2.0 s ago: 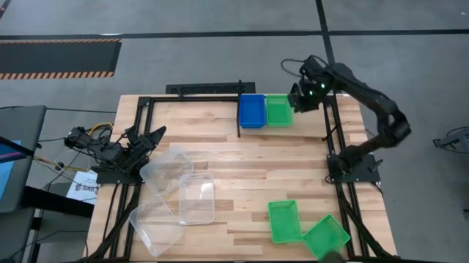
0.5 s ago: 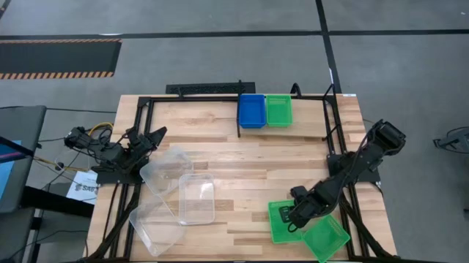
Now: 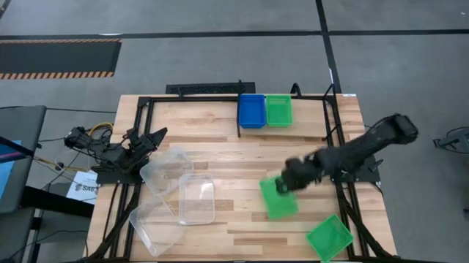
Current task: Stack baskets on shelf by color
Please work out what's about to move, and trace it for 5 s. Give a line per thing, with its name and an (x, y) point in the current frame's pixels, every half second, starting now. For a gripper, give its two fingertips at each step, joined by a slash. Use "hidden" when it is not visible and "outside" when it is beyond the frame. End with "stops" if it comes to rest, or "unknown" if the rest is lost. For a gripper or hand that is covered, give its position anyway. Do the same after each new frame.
green plastic basket: (278, 197) (281, 115) (281, 107) (282, 104) (280, 105) (279, 106) (278, 107) stops
robot's right gripper: (289, 190)/(289, 189) (291, 113)/(291, 113) (290, 104)/(290, 104) (291, 100)/(291, 100) (288, 101)/(289, 101) (288, 101)/(289, 101) (286, 101)/(291, 102) (292, 101)/(298, 101) (311, 159)/(318, 155) (327, 204)/(328, 194) (323, 227)/(321, 220)

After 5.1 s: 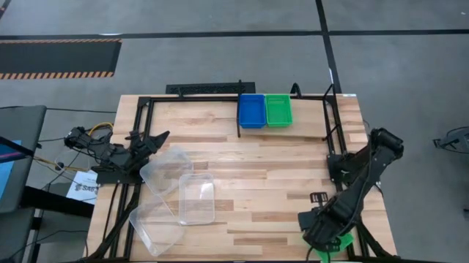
green plastic basket: (329, 238) (329, 238) (329, 238) (329, 238) (320, 233) (287, 187) (281, 99) stops
robot's right gripper: (321, 228)/(319, 220) (323, 225)/(321, 220) (329, 223)/(323, 212) (324, 226)/(317, 215) (317, 218)/(317, 217) (292, 179)/(292, 178) (289, 103)/(290, 103) (287, 104)/(288, 104) (290, 105)/(290, 105) stops

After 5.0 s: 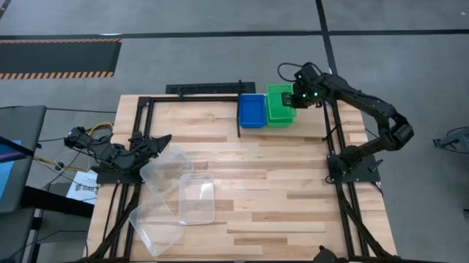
robot's left gripper: (170, 138)/(171, 136) (170, 138)/(171, 136) (170, 138)/(171, 136) (170, 138)/(171, 136) (170, 138)/(171, 136) (170, 138)/(171, 136) (177, 146)/(176, 146) (182, 159)/(187, 161) (187, 159)/(193, 162) (183, 150)/(187, 154) (182, 150)/(186, 155)
robot's right gripper: (289, 106)/(291, 106) (290, 106)/(291, 106) (289, 106)/(291, 106) (289, 107)/(290, 107) (286, 111)/(288, 111) (285, 106)/(291, 106) (279, 105)/(285, 103) (261, 127)/(265, 123) (228, 162)/(229, 155) (206, 173)/(207, 166) (206, 174)/(207, 167)

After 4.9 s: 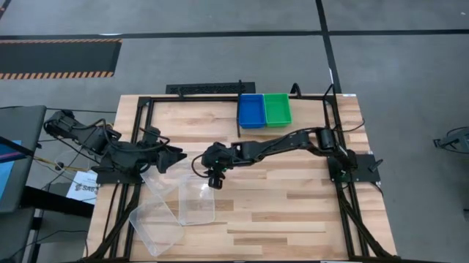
clear plastic container: (196, 199) (197, 198) (202, 197) (227, 195) (274, 155) (303, 117) (304, 109) (300, 124) (295, 146) (290, 164) (284, 183)
robot's left gripper: (182, 150)/(186, 155) (182, 149)/(186, 154) (181, 149)/(185, 154) (181, 148)/(185, 153) (181, 146)/(185, 151) (178, 137)/(184, 142) (177, 135)/(183, 140) stops
robot's right gripper: (206, 174)/(207, 166) (206, 174)/(207, 167) (210, 177)/(211, 171) (230, 175)/(230, 174) (271, 135)/(271, 135) (310, 96)/(310, 96) (310, 96)/(310, 96) (309, 103)/(309, 103) (287, 149)/(287, 149) (281, 163)/(281, 162) (281, 157)/(280, 149)

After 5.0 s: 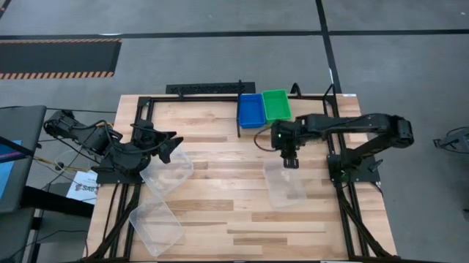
clear plastic container: (284, 183) (284, 183) (284, 183) (294, 148) (304, 114) (312, 89) (311, 102) (311, 106) stops
robot's right gripper: (281, 157)/(280, 149) (291, 197)/(288, 184) (289, 211)/(286, 198) (286, 206)/(286, 206) (289, 156)/(289, 156) (308, 114)/(308, 114) (309, 126)/(309, 126) (307, 128)/(307, 127) (307, 129)/(307, 129) stops

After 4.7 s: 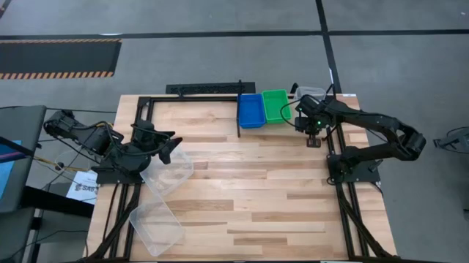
clear plastic container: (167, 171) (167, 171) (167, 171) (167, 171) (170, 173) (186, 176) (219, 177) (232, 178) (235, 179) (254, 190) (258, 192)
robot's left gripper: (175, 133)/(181, 138) (175, 133)/(181, 138) (175, 140)/(181, 146) (164, 156)/(173, 161) (178, 168)/(182, 171) (220, 172)/(221, 172) (244, 176)/(244, 176) (195, 145)/(195, 145) (209, 169)/(209, 169) (239, 198)/(239, 198) (241, 195)/(241, 195)
robot's right gripper: (306, 131)/(306, 131) (306, 133)/(306, 129) (303, 119)/(305, 110) (289, 120)/(291, 110) (277, 131)/(279, 121) (277, 151)/(278, 140) (279, 155)/(281, 145) (268, 166)/(272, 156) (263, 185)/(266, 174) (259, 199)/(263, 189) (254, 220)/(256, 209)

